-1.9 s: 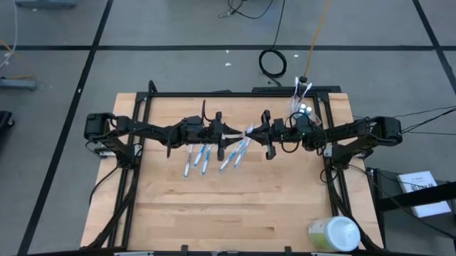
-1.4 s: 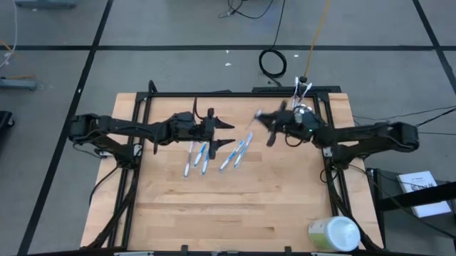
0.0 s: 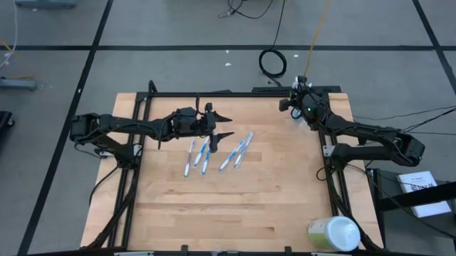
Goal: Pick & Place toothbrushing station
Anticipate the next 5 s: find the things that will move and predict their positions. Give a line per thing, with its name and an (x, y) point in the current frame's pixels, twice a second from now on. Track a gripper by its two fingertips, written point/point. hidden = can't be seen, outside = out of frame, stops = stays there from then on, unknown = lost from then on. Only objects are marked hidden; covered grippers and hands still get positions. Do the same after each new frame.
white and pink toothbrush: (295, 89) (298, 91) (299, 94) (300, 97) (300, 99) (300, 101) stops
robot's right gripper: (291, 88)/(291, 88) (296, 94)/(297, 94) (296, 94)/(299, 94) (294, 91)/(303, 90) (292, 96)/(301, 95) (302, 87)/(311, 86) (282, 105)/(287, 101) (289, 116)/(289, 115) (299, 109)/(299, 109) (311, 99)/(311, 99) (294, 98)/(294, 98)

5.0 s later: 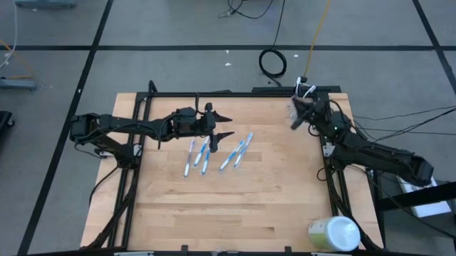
white and purple toothbrush: (189, 159) (189, 159) (189, 158) (188, 158) (187, 157) (185, 156) (183, 154) (182, 152) (185, 147) (206, 131) (236, 123)
robot's left gripper: (233, 120)/(234, 132) (211, 138)/(213, 148) (184, 148)/(190, 155) (181, 159)/(187, 166) (174, 155)/(180, 163) (170, 151)/(176, 159) (173, 154)/(178, 162) (175, 157)/(177, 160) (175, 153)/(176, 154) (207, 134)/(208, 135) (240, 123)/(240, 124)
robot's right gripper: (294, 98)/(294, 98) (281, 123)/(281, 122) (279, 125)/(279, 124) (279, 124)/(279, 123) (279, 124)/(279, 123) (279, 124)/(279, 123) (279, 124)/(279, 123) (279, 124)/(279, 123) (279, 124)/(279, 123) (279, 124)/(279, 123) (280, 119)/(280, 118)

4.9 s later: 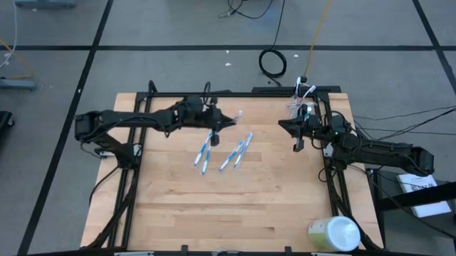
white and purple toothbrush: (233, 121) (247, 131) (247, 133) stops
robot's left gripper: (235, 122)/(235, 123) (249, 132)/(248, 133) (249, 134)/(248, 135) stops
robot's right gripper: (279, 122)/(279, 121) (271, 125)/(272, 120) (261, 127)/(263, 118) (250, 133)/(251, 123) (247, 136)/(248, 126) (247, 135)/(248, 127) stops

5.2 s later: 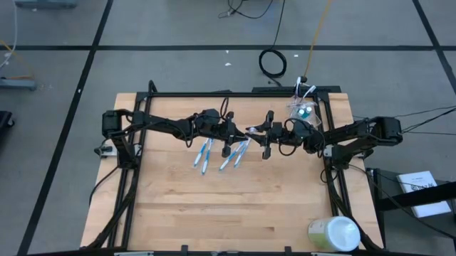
white and purple toothbrush: (249, 135) (249, 135) (249, 136) (249, 136) (249, 136) (249, 136) (249, 136) (249, 137) (250, 133) (251, 129) (265, 119)
robot's right gripper: (245, 133)/(246, 129) (245, 132)/(246, 130) (246, 131)/(246, 130) (246, 131)/(246, 130) (245, 131)/(246, 131) (245, 131)/(246, 131) (245, 132)/(246, 131) (245, 132)/(246, 131) (245, 131)/(246, 131) (248, 122)/(248, 121) (257, 109)/(257, 108)

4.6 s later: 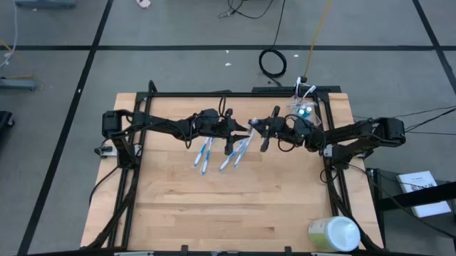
white and purple toothbrush: (252, 129) (268, 116) (285, 104) (296, 95) (298, 92) (297, 92) (297, 92) (296, 93) (295, 94) stops
flat mop with long handle: (142, 3) (135, 10) (128, 17) (109, 25) (72, 37) (65, 50) (84, 62) (97, 75) (91, 93) (86, 111) (92, 99)
robot's right gripper: (249, 119)/(249, 118) (260, 106)/(260, 105) (283, 87)/(283, 87) (303, 86)/(304, 86) (303, 89)/(304, 89) (298, 95)/(298, 95) (296, 96)/(297, 96) (295, 95)/(301, 95) (298, 87)/(305, 86) (290, 87)/(296, 85) (268, 124)/(267, 118)

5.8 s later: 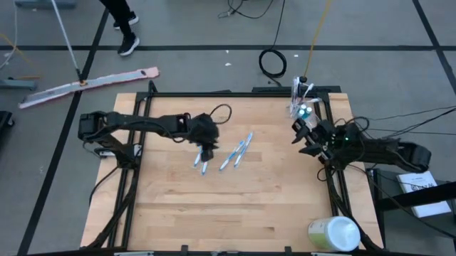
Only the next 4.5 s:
white and blue toothbrush: (202, 151) (202, 151) (202, 150) (203, 149) (203, 149) (203, 148) (210, 138) (225, 125) (237, 127) (250, 128)
flat mop with long handle: (85, 80) (47, 87) (47, 116) (47, 145) (46, 174) (70, 128) (118, 73) (174, 50) (223, 40) (273, 30)
robot's left gripper: (218, 142)/(219, 147) (194, 148)/(197, 152) (198, 151)/(200, 155) (196, 155)/(199, 159) (195, 155)/(197, 159) (195, 156)/(196, 157) (199, 142)/(199, 142) (216, 129)/(217, 130) (241, 126)/(241, 127) (252, 131)/(252, 132)
robot's right gripper: (299, 150)/(293, 142) (299, 146)/(294, 138) (299, 146)/(293, 138) (297, 145)/(292, 137) (296, 143)/(291, 136) (296, 143)/(291, 136) (295, 143)/(290, 135) (288, 137)/(285, 129) (283, 131)/(281, 124) (277, 133)/(277, 121)

